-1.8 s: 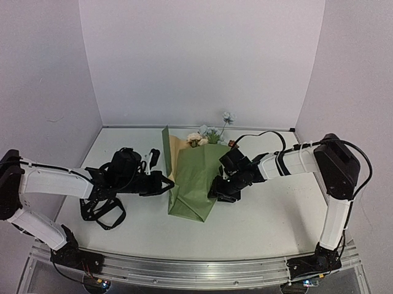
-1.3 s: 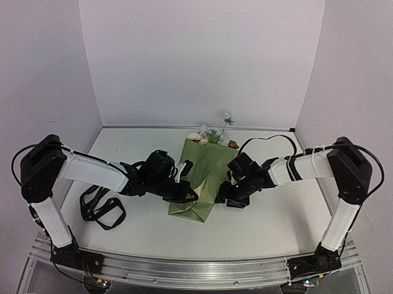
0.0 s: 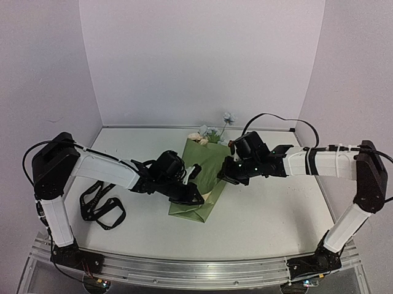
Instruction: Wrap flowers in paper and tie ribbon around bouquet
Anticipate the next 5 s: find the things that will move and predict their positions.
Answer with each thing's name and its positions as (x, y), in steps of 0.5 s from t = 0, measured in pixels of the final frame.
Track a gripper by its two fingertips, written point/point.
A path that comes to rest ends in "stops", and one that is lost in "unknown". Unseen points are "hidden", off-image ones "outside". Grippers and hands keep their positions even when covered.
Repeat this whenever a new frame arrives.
green wrapping paper: (201, 178) (200, 179) (199, 179) (200, 181) (203, 185) (205, 185) stops
left gripper: (204, 201)/(203, 204) (195, 200)/(193, 203) (185, 198)/(183, 202) (181, 199)/(180, 202) (186, 200)/(184, 203) (192, 205)/(190, 208) (191, 211)/(189, 215) (190, 217)/(187, 220) (189, 220)/(187, 223) stops
right gripper: (217, 176)/(223, 179) (218, 178)/(223, 181) (220, 180)/(222, 183) (222, 182)/(224, 184) (224, 184)/(226, 186) (228, 184)/(230, 186) (230, 185)/(232, 187) (229, 185)/(232, 186) (220, 187)/(225, 190) (208, 195)/(214, 199) (198, 210)/(203, 213)

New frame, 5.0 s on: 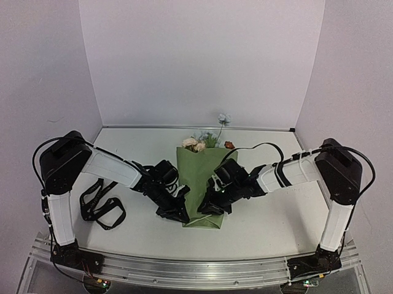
left gripper: (189, 221)/(187, 223) (188, 213)/(186, 216) (188, 206)/(185, 209) (187, 197)/(184, 200) (184, 180)/(181, 184) (181, 166)/(178, 171) (177, 154)/(174, 159) (178, 160)/(175, 165) (185, 194)/(182, 198) (193, 216)/(191, 219) (195, 210)/(192, 213)
right gripper: (198, 211)/(202, 214) (198, 212)/(202, 215) (199, 213)/(203, 216) (199, 214)/(203, 217) (199, 214)/(203, 217) (199, 214)/(203, 217) (199, 214)/(203, 217) (202, 214)/(207, 217) (210, 214)/(215, 217) (212, 216)/(216, 219) (216, 213)/(220, 216)

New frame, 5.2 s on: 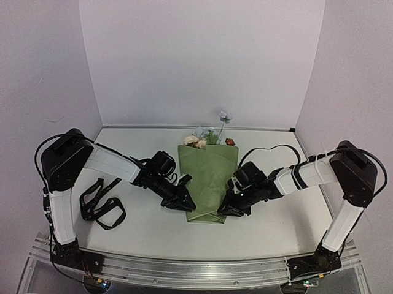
black printed ribbon: (103, 204) (103, 204) (103, 204) (103, 204) (103, 204) (102, 203) (102, 202) (102, 202) (103, 201) (115, 192) (143, 181)
left gripper: (196, 208)/(193, 211) (196, 210)/(193, 213) (195, 209)/(192, 213) (174, 193)/(170, 197) (126, 173)/(118, 178) (101, 181)/(92, 185) (110, 166)/(105, 169) (119, 160)/(115, 163) (102, 189)/(95, 193) (125, 165)/(122, 169) (156, 127)/(155, 130)
right gripper: (217, 212)/(222, 214) (215, 215)/(219, 218) (213, 218)/(218, 221) (215, 216)/(219, 218) (216, 210)/(223, 213) (217, 205)/(231, 210) (221, 199)/(235, 204) (219, 192)/(233, 198) (219, 192)/(233, 198) (219, 193)/(232, 200) (200, 184)/(214, 192)

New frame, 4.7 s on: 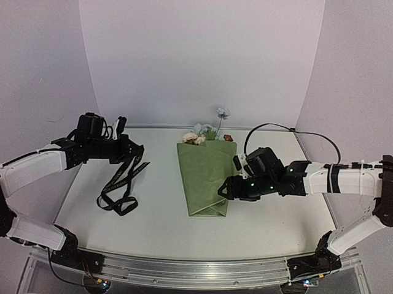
black printed ribbon: (123, 185) (156, 178) (158, 180) (160, 182) (171, 190) (191, 204) (199, 203) (198, 184) (204, 188) (216, 210) (215, 216)
left gripper: (144, 148)/(142, 151) (165, 113)/(164, 116) (167, 117)/(166, 121) (169, 120)/(168, 126) (160, 137)/(157, 143) (143, 171)/(135, 176) (130, 176)/(121, 180) (106, 141)/(101, 144) (101, 151)/(98, 154) (110, 194)/(106, 197) (120, 193)/(108, 203)
right gripper: (218, 192)/(232, 199) (188, 178)/(202, 188) (187, 163)/(197, 171) (186, 147)/(191, 155) (214, 145)/(217, 150) (271, 161)/(275, 166) (294, 169)/(298, 175) (298, 160)/(301, 166) (300, 164)/(304, 170) (301, 178)/(307, 183) (299, 187)/(312, 190)

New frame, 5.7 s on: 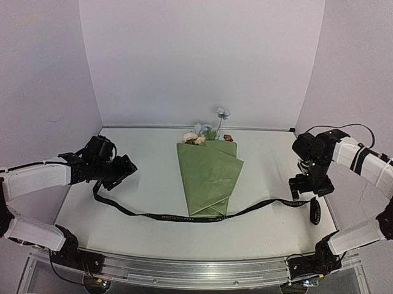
green wrapping paper: (208, 175) (208, 175) (208, 175) (206, 174) (204, 172) (202, 176) (201, 183) (203, 192) (204, 195) stops
bunch of artificial flowers: (206, 143) (206, 143) (206, 143) (204, 142) (203, 141) (201, 144) (199, 149) (201, 155) stops
left gripper: (136, 168)/(109, 190) (166, 175)/(154, 184) (181, 178)/(172, 186) (185, 179)/(179, 184) (190, 180)/(185, 183) (187, 185)/(183, 188) (185, 194)/(181, 196) (185, 202)/(180, 205) (175, 191)/(162, 203) (132, 177)/(109, 199) (117, 188)/(98, 207)
right gripper: (294, 198)/(321, 195) (241, 184)/(263, 192) (224, 185)/(238, 194) (222, 184)/(232, 190) (220, 183)/(227, 186) (218, 186)/(225, 189) (218, 193)/(225, 196) (221, 203)/(228, 206) (225, 198)/(240, 208) (247, 193)/(275, 205) (266, 196)/(296, 210)

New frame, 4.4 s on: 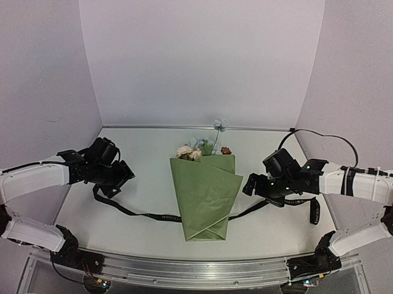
black printed ribbon: (209, 218) (209, 218) (209, 218) (209, 217) (209, 216) (209, 214) (209, 213) (209, 209) (211, 196) (225, 190) (242, 190)
left gripper: (134, 176)/(111, 198) (117, 188)/(98, 207) (113, 191)/(99, 205) (110, 194)/(100, 202) (105, 193)/(98, 198) (102, 188)/(96, 194) (101, 186)/(94, 192) (99, 184)/(92, 189) (98, 173)/(92, 179) (142, 149)/(138, 154) (226, 170)/(223, 175)
right gripper: (244, 192)/(272, 204) (266, 196)/(297, 209) (267, 195)/(295, 212) (269, 194)/(294, 215) (278, 194)/(298, 216) (292, 195)/(306, 214) (295, 196)/(305, 208) (297, 194)/(305, 198) (295, 187)/(302, 189) (292, 180)/(300, 183) (289, 179)/(297, 182)

